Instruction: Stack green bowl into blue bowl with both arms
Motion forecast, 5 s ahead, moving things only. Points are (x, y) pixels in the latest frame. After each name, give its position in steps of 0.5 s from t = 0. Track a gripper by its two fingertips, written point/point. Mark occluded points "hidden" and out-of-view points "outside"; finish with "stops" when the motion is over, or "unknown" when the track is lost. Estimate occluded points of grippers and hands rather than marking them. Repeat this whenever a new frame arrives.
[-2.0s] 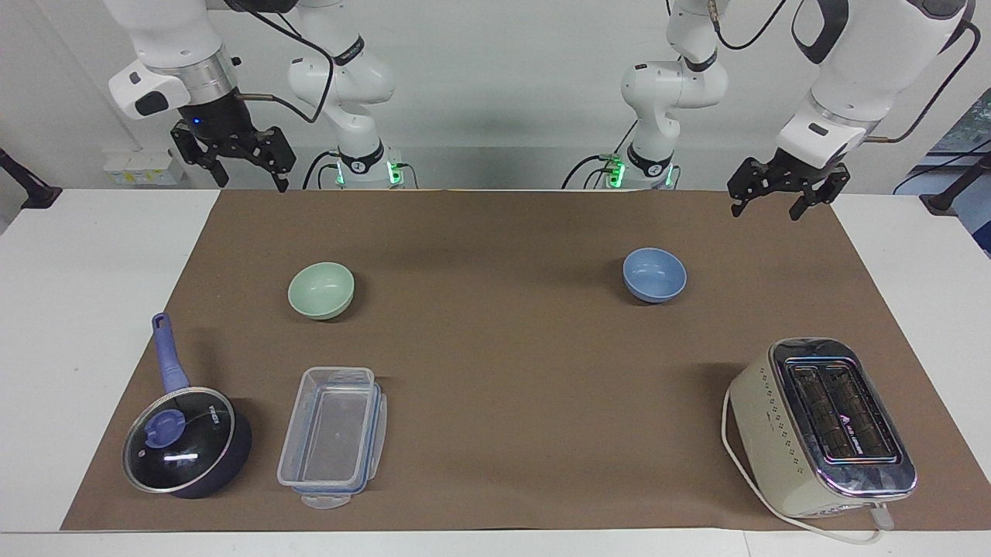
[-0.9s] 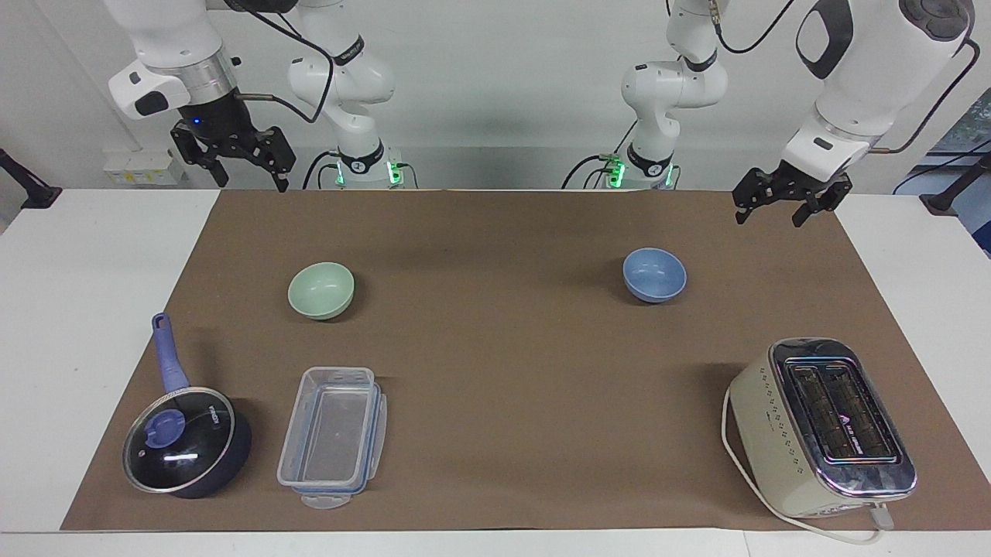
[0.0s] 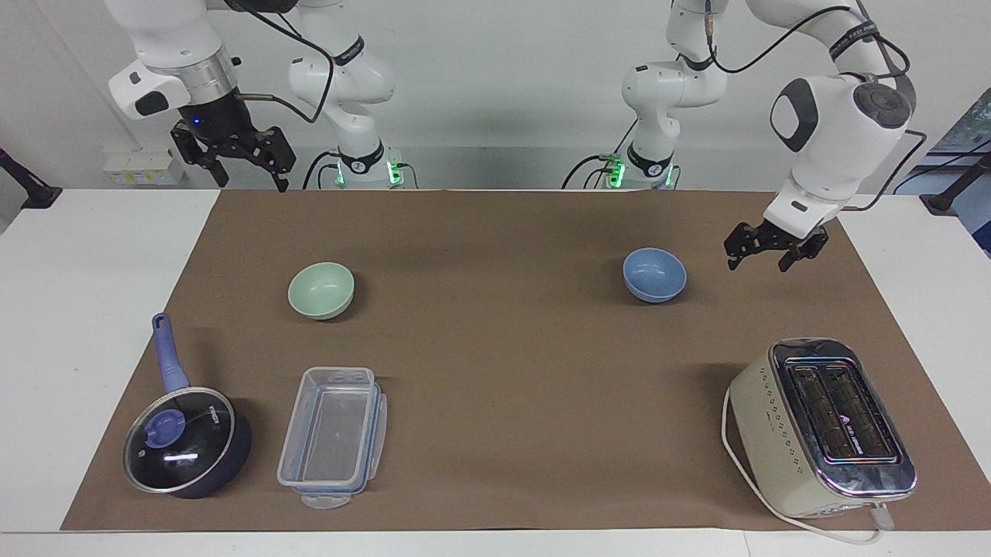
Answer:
blue bowl: (655, 275) (655, 275) (658, 277) (661, 291) (660, 288) (637, 277) (565, 268) (529, 268) stops
robot's left gripper: (732, 267)/(779, 268) (700, 288)/(742, 290) (674, 297)/(708, 299) (688, 301)/(691, 301) (696, 293)/(698, 293) (672, 284)/(675, 284) (587, 272)/(589, 272) (557, 280)/(560, 280) (570, 286)/(601, 289) (645, 284)/(690, 285) (702, 260)/(753, 261)

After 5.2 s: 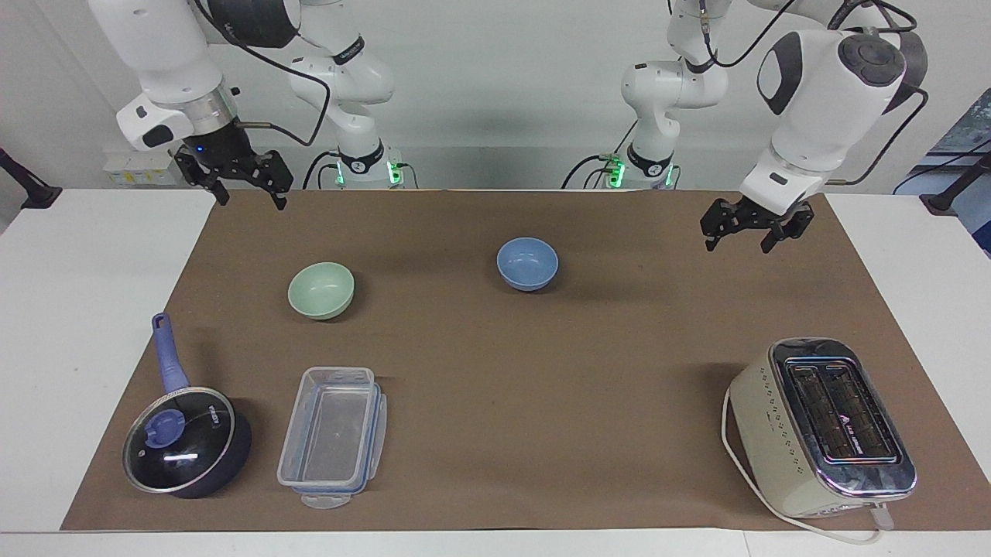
green bowl: (320, 291) (320, 291) (320, 291) (320, 291) (320, 291) (321, 285) (342, 263) (433, 241) (505, 236) (520, 246) (528, 245)
robot's left gripper: (710, 249)/(761, 249) (730, 226)/(784, 226) stops
robot's right gripper: (227, 201)/(281, 206) (256, 237)/(302, 240) (267, 268)/(308, 271) (275, 283)/(313, 285) (278, 285)/(309, 287) (290, 286)/(292, 286) (309, 263)/(311, 262) (399, 239)/(401, 239) (469, 236)/(471, 236) (487, 248)/(489, 248) (497, 245)/(499, 245)

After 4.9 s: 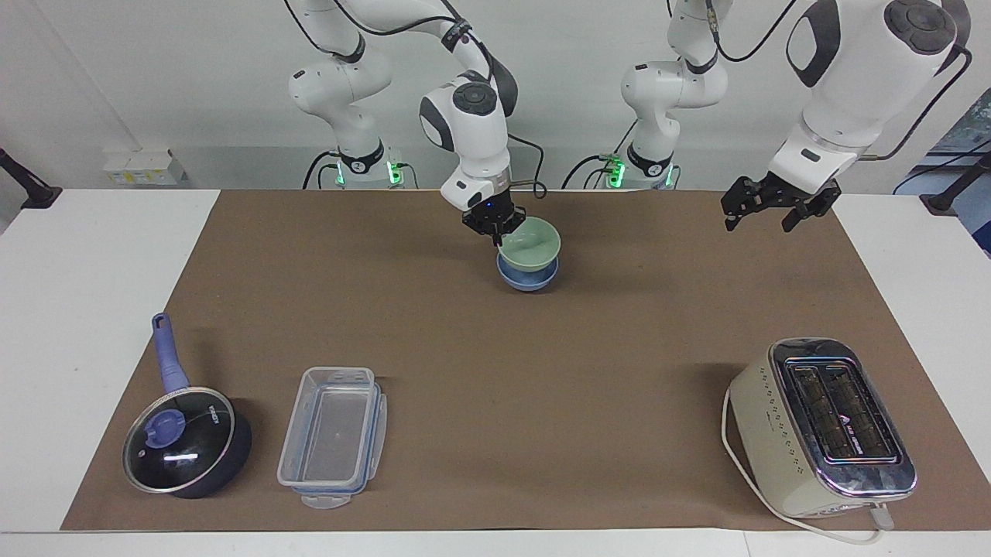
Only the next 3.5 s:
robot's right gripper: (497, 244)/(498, 244) (497, 249)/(499, 249) (499, 257)/(501, 257) (482, 251)/(510, 250) (420, 236)/(460, 237) (284, 231)/(333, 235) (229, 215)/(283, 224) (219, 194)/(276, 201)

